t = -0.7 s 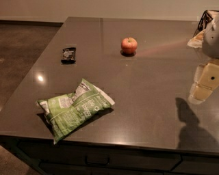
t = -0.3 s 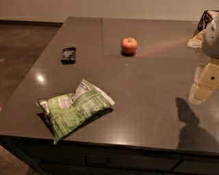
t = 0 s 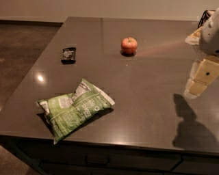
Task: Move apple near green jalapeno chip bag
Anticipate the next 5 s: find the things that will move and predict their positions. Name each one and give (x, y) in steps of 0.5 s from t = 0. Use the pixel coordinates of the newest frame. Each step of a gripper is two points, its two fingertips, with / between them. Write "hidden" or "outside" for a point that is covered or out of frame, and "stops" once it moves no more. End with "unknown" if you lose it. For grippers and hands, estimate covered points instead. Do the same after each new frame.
red apple: (129, 46) (129, 46) (129, 46) (129, 46) (129, 46) (129, 46) (129, 46) (129, 46) (128, 46) (126, 47) (124, 47)
robot gripper: (189, 96)/(187, 41) (169, 84)/(175, 35) (151, 72)/(166, 31) (138, 65)/(153, 30) (130, 59)/(146, 28) (125, 54)/(141, 26) (122, 54)/(138, 28) (119, 55)/(135, 31) (120, 54)/(130, 37) (121, 52)/(125, 42) (119, 53)/(123, 42)

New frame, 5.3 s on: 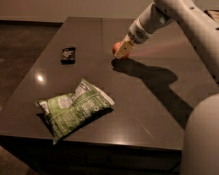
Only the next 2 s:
red apple: (121, 51) (115, 61) (109, 69) (104, 75) (98, 81)
robot gripper: (117, 57)/(120, 45) (112, 69)/(113, 56) (108, 78)/(106, 63) (104, 84)/(101, 69) (100, 91)/(95, 74)

